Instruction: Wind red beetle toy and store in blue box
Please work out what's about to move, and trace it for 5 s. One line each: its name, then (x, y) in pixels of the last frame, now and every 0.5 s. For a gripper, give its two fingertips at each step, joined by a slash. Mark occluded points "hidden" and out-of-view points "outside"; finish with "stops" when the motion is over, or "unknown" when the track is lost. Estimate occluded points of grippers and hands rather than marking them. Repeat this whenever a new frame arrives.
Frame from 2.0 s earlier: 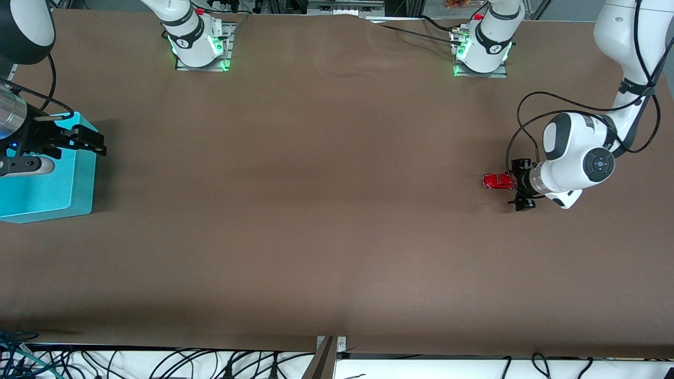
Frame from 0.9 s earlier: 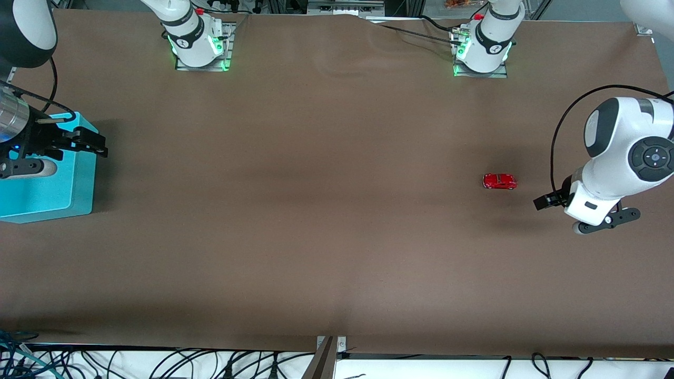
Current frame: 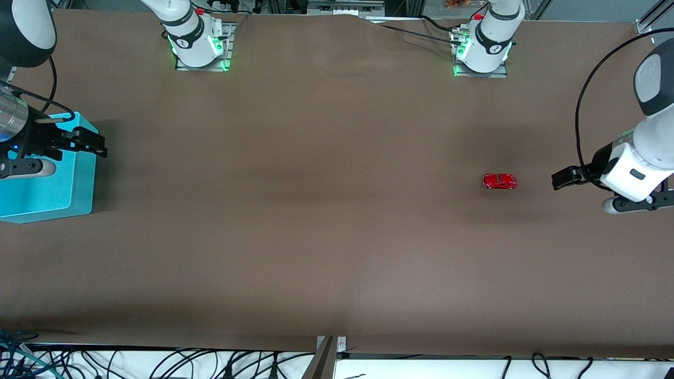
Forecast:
red beetle toy car: (499, 181) (499, 181) (499, 181) (499, 181) (499, 181) (499, 181) (499, 181) (499, 181) (499, 184) (485, 186) (473, 190)
right gripper: (553, 184)/(553, 176) (557, 160)/(559, 149) (573, 142)/(579, 130) (568, 150)/(577, 137) (552, 185)/(570, 157) (530, 203)/(534, 171) (516, 202)/(517, 171) (506, 200)/(506, 169) (504, 195)/(504, 173) (490, 195)/(490, 176) (478, 200)/(478, 181)

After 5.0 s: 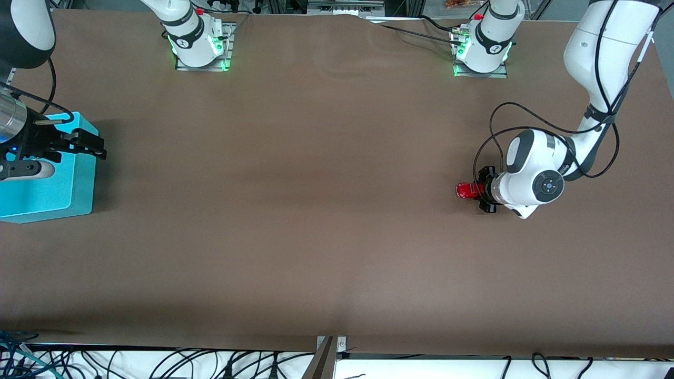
red beetle toy car: (473, 191) (475, 195) (488, 195) (498, 195) (509, 195) (489, 194) (434, 193) (379, 192) (302, 192) (218, 193) (174, 194)
right gripper: (478, 200)/(478, 181) (480, 204)/(480, 185) (493, 204)/(493, 185) (504, 204)/(504, 185) (514, 204)/(514, 185) (516, 206)/(515, 185) (515, 209)/(514, 184) (513, 213)/(512, 184) stops

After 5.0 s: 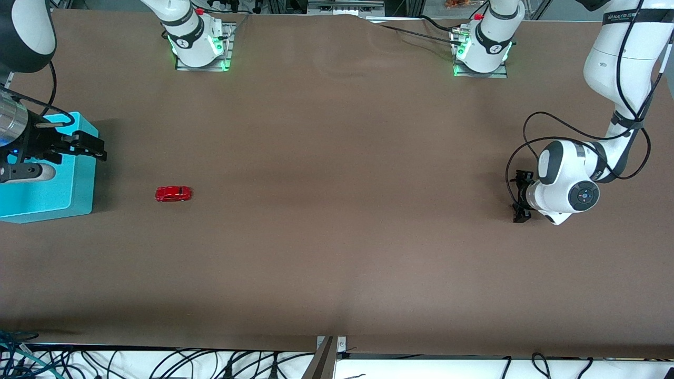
left gripper: (106, 157)/(103, 142) (106, 157)/(103, 142) (106, 157)/(103, 142) (107, 156)/(104, 142) (108, 156)/(105, 142) (110, 157)/(107, 144) (110, 162)/(108, 151) (113, 171)/(110, 162) (125, 179)/(124, 172) (141, 186)/(143, 181) (150, 182)/(156, 176)
right gripper: (513, 215)/(511, 181) (513, 215)/(511, 181) (522, 219)/(522, 187) (523, 220)/(523, 189) (522, 223)/(523, 192) (527, 227)/(534, 196) (536, 225)/(548, 203) (547, 218)/(556, 211) (555, 213)/(561, 208) (559, 207)/(561, 200) (554, 205)/(556, 197)

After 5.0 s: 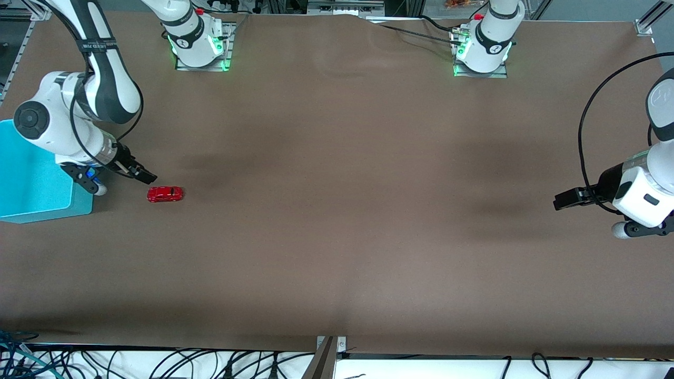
red beetle toy car: (165, 194) (165, 194) (165, 194) (165, 194) (165, 194) (167, 195) (167, 195) (166, 192) (155, 183) (131, 168) (94, 149)
left gripper: (151, 182)/(156, 176) (145, 186)/(153, 180) (154, 200)/(159, 189) (161, 205)/(165, 191) (163, 208)/(163, 186) (160, 206)/(161, 188) (162, 206)/(161, 188) (162, 204)/(159, 186) (156, 195)/(148, 179) (135, 178)/(127, 164) (104, 157)/(96, 149)
right gripper: (554, 205)/(556, 197) (552, 205)/(552, 197) (547, 206)/(546, 198) (540, 204)/(539, 195) (539, 203)/(538, 194) (539, 203)/(538, 194) (538, 193)/(537, 184) (536, 188)/(536, 180) (536, 188)/(535, 180) (537, 197)/(537, 188) (537, 198)/(537, 189)

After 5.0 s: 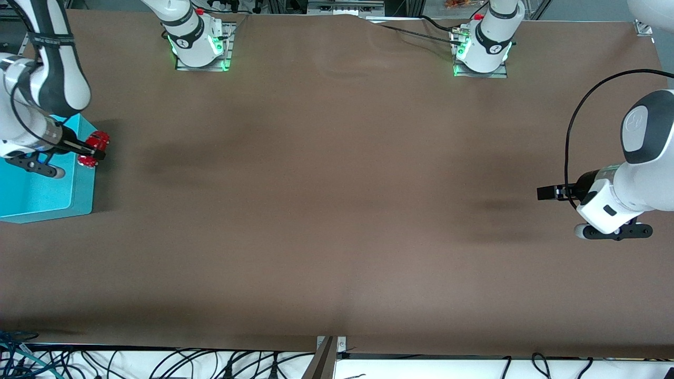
red beetle toy car: (94, 148) (66, 138) (42, 131) (38, 132) (44, 140) (48, 152) (55, 158) stops
left gripper: (103, 157)/(96, 148) (78, 143)/(72, 136) (55, 135)/(50, 129) (51, 136)/(46, 129) (55, 143)/(51, 135) (60, 155)/(56, 148) (68, 162)/(64, 154) (70, 164)/(66, 155) (70, 165)/(66, 154) (59, 160)/(55, 152) (49, 151)/(42, 143)

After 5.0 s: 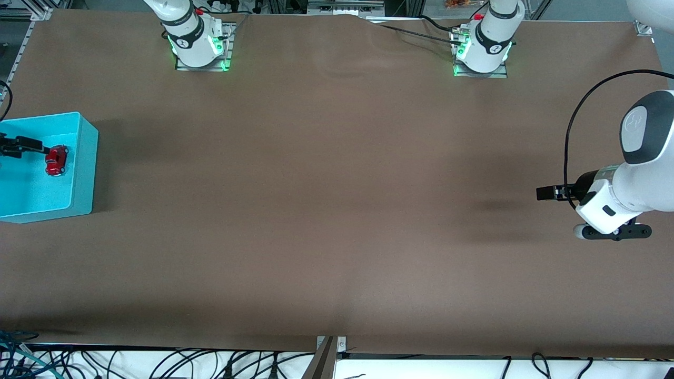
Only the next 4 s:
left gripper: (48, 151)/(42, 143) (32, 133)/(21, 123) (16, 110)/(6, 103) outside outside (15, 95)/(7, 88) (55, 102)/(45, 88) (97, 105)/(93, 93) (105, 107)/(102, 94)

